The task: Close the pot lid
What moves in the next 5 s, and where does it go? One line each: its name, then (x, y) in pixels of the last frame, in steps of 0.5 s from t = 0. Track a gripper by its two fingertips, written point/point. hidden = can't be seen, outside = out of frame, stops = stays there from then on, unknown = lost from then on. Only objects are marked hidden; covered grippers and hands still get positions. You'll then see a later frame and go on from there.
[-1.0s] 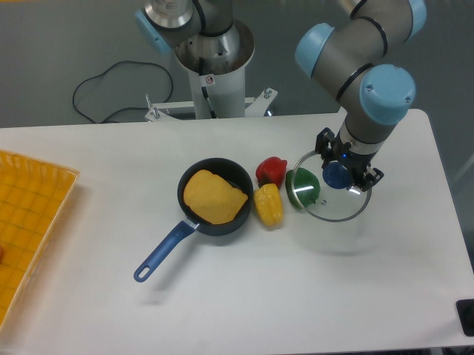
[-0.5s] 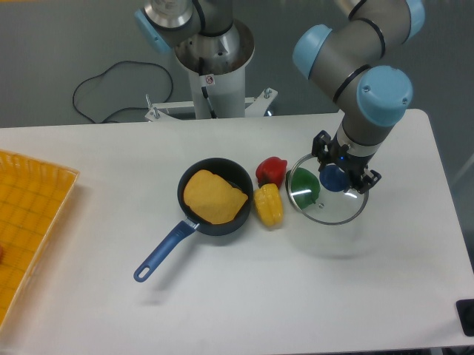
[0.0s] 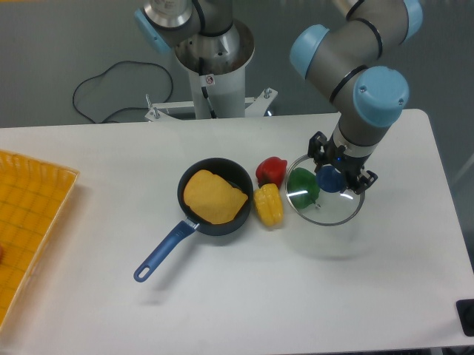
glass lid with blue knob: (325, 189) (304, 192) (274, 191) (244, 191) (221, 190) (218, 188) (217, 189) stops
gripper: (341, 188)/(323, 174) (318, 191)/(300, 177) (280, 187)/(262, 173) (247, 187)/(230, 174) (231, 187)/(214, 174) (228, 185)/(212, 171) (228, 187)/(212, 173) stops

